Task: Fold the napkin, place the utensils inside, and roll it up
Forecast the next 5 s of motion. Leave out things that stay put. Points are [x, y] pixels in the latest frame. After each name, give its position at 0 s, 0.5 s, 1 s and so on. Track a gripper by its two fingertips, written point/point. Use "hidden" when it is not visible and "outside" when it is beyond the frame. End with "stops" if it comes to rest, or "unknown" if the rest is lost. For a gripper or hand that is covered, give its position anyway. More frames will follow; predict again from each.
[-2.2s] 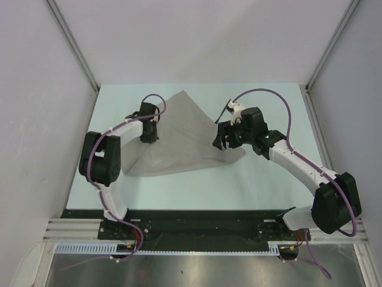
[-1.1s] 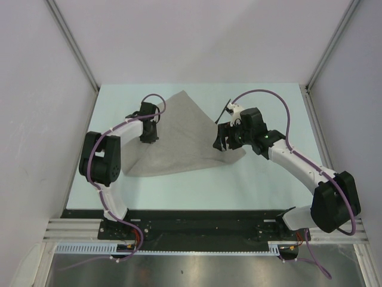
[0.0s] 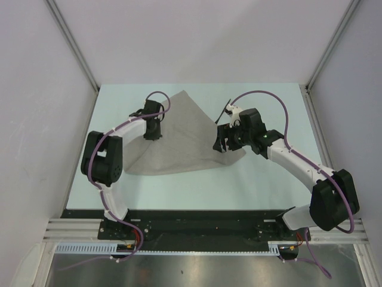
grey cloth napkin: [178, 138] [177, 136] [177, 131] [177, 129] [177, 127] stops
robot's left gripper: [155, 139]/[156, 139] [165, 128]/[165, 128] [172, 108]/[172, 108] [177, 102]/[177, 102] [181, 93]/[181, 93] [179, 88]/[179, 88] [178, 87]/[182, 84] [170, 90]/[182, 84] [134, 106]/[149, 98] [133, 125]/[148, 116] [122, 137]/[136, 126]
robot's right gripper: [214, 147]/[226, 143] [214, 148]/[226, 144] [216, 147]/[229, 144] [214, 146]/[227, 144] [215, 145]/[228, 144] [214, 142]/[227, 142] [220, 139]/[233, 141] [238, 143]/[250, 148] [239, 146]/[249, 152] [238, 143]/[245, 148] [243, 147]/[243, 147]

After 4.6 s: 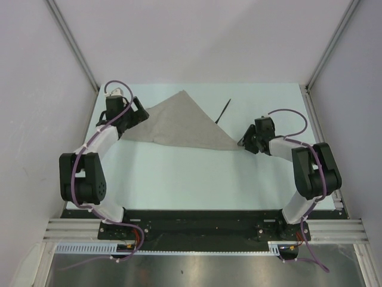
grey cloth napkin: [177, 125] [178, 125] [185, 126] stops
black knife: [220, 117] [220, 117] [220, 117] [220, 117] [220, 117] [220, 117] [220, 117] [221, 117] [241, 117] [257, 124] [233, 127]
robot's left gripper: [132, 123]/[148, 115] [120, 141]/[134, 130] [112, 144]/[122, 131] [116, 143]/[126, 129] [115, 123]/[129, 112] [119, 129]/[134, 120] [120, 127]/[135, 119] stops
robot's right gripper: [238, 143]/[245, 147] [243, 147]/[243, 147] [248, 151]/[248, 151] [246, 149]/[255, 154] [231, 109]/[240, 113] [223, 111]/[228, 114] [224, 109]/[229, 111] [227, 110]/[230, 111] [244, 115]/[244, 115] [258, 122]/[258, 122] [223, 121]/[223, 121]

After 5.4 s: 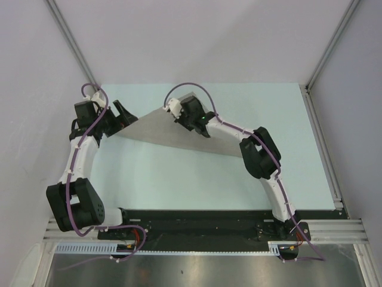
grey cloth napkin: [186, 127] [186, 127] [186, 127] [186, 127] [186, 127] [186, 127] [186, 127] [186, 127] [185, 126] [183, 126] [177, 124]
robot's right gripper: [186, 122]/[186, 122] [171, 131]/[171, 131] [172, 135]/[172, 135] [174, 132]/[177, 127] [224, 134]/[233, 136] [243, 157]/[251, 162] [250, 154]/[256, 160] [251, 155]/[254, 158] [252, 154]/[252, 154] [236, 134]/[236, 134] [191, 127]/[191, 127]

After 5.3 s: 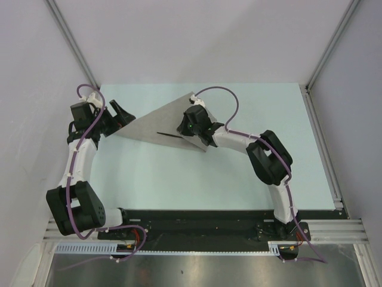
robot's left gripper: [120, 126]/[134, 117] [120, 126]/[134, 117] [120, 126]/[134, 117] [118, 127]/[132, 118] [114, 139]/[122, 130] [112, 143]/[115, 133] [109, 135]/[110, 128] [111, 134]/[111, 131] [111, 131]/[111, 131] [116, 128]/[116, 128] [159, 115]/[159, 115]
robot's right gripper: [179, 129]/[179, 129] [167, 128]/[167, 128] [160, 132]/[160, 132] [154, 135]/[164, 134] [188, 102]/[197, 102] [212, 104]/[222, 104] [221, 109]/[232, 110] [223, 110]/[233, 110] [226, 111]/[236, 111] stops

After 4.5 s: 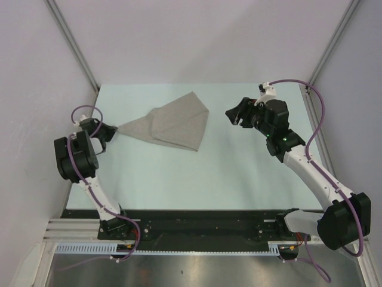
grey cloth napkin: [171, 123] [178, 123] [183, 123] [184, 123] [184, 123] [184, 123] [184, 123] [184, 123] [185, 123] [191, 129] [202, 141]
robot's left gripper: [117, 128]/[117, 128] [159, 115]/[159, 115] [190, 133]/[190, 133] [197, 140]/[197, 140] [198, 147]/[199, 148] [191, 135]/[204, 140] [161, 130]/[175, 128] [151, 135]/[164, 129] [150, 135]/[163, 129] [152, 145]/[163, 139] [163, 159]/[172, 153]
robot's right gripper: [227, 112]/[238, 113] [226, 113]/[237, 114] [226, 117]/[237, 118] [225, 120]/[236, 121] [222, 128]/[233, 129] [208, 140]/[217, 142] [199, 142]/[206, 145] [198, 146]/[203, 149] [199, 147]/[200, 147] [206, 155]/[206, 155] [219, 170]/[219, 170]

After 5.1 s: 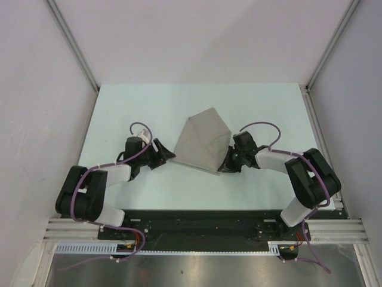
robot's left gripper: [166, 161]/[174, 155] [169, 161]/[174, 156] [174, 159]/[176, 157] [176, 159]/[176, 159] [177, 157]/[177, 157] [176, 157]/[176, 157] [175, 157]/[175, 157] [175, 157]/[175, 157] [168, 158]/[176, 151] [159, 157]/[171, 153] [164, 158]/[178, 158]
robot's right gripper: [219, 170]/[219, 170] [220, 170]/[220, 170] [221, 169]/[223, 170] [213, 153]/[223, 152] [181, 165]/[191, 158] [175, 167]/[185, 158] [180, 161]/[189, 154] [193, 162]/[198, 159] [194, 162]/[194, 162] [190, 163]/[190, 163] [191, 165]/[191, 165]

